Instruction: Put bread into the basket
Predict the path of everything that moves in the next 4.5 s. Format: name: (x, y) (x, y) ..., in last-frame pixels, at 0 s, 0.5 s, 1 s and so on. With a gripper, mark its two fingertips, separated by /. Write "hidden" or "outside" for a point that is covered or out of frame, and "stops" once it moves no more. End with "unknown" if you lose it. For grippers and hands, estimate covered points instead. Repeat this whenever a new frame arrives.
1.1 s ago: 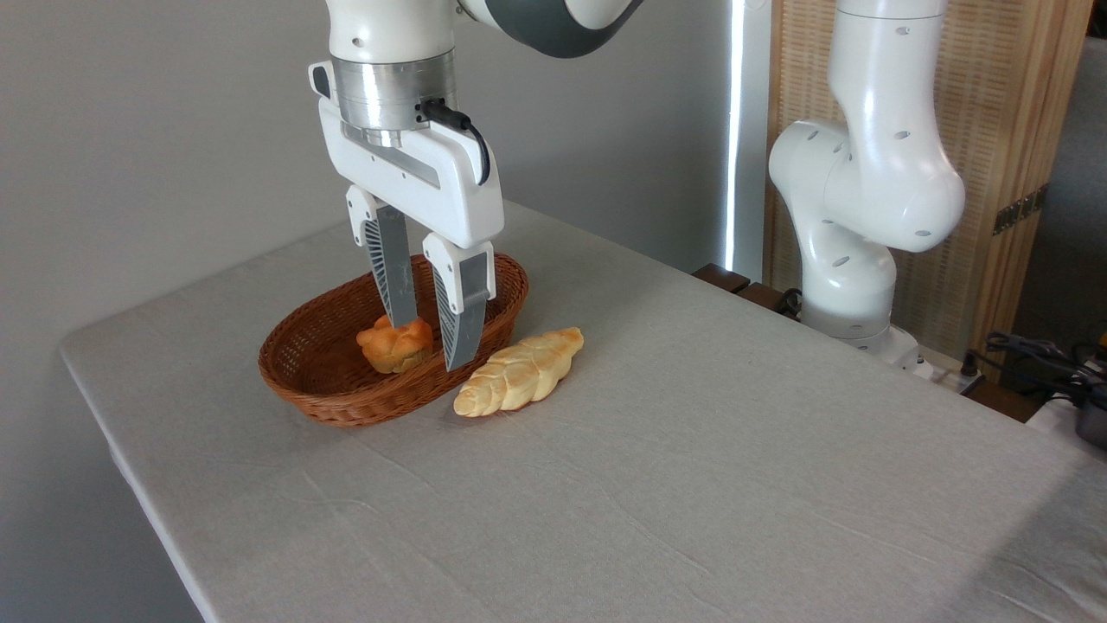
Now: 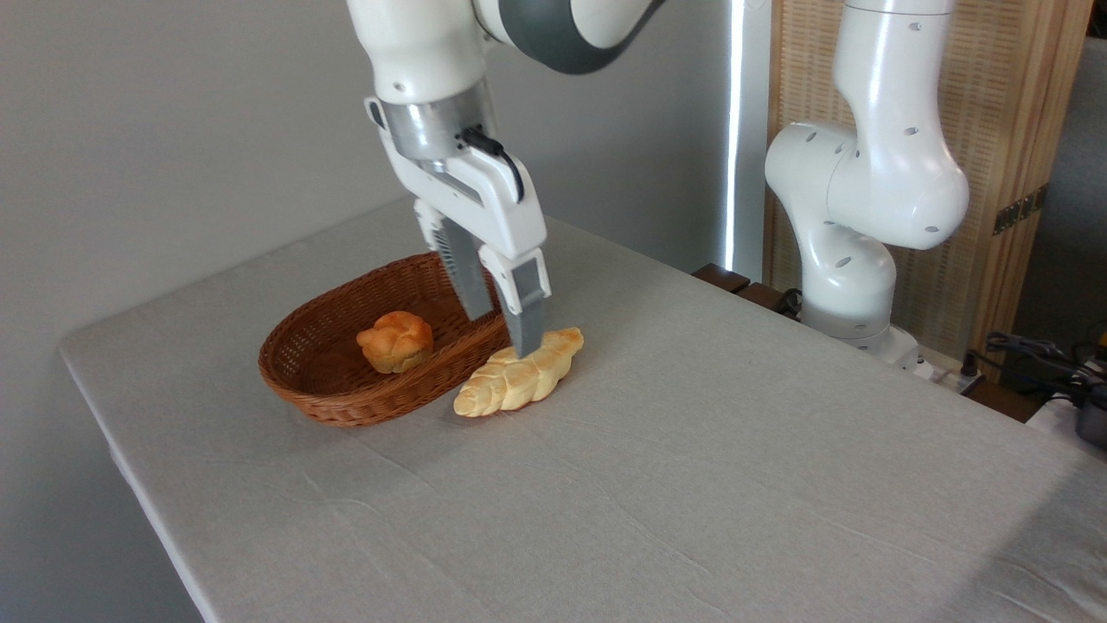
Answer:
long braided bread: (519, 372) (519, 372) (518, 372) (516, 372) (515, 373) (518, 374) (536, 361) (508, 344) (469, 326) (430, 308)
robot gripper: (479, 318)/(528, 356) (512, 332)/(549, 369) (531, 344)/(562, 381) (531, 352)/(561, 389) (532, 354)/(559, 390) (538, 360)/(556, 381) (559, 344)/(575, 360) (524, 317)/(543, 339) (474, 290)/(499, 318) (423, 263)/(454, 298)

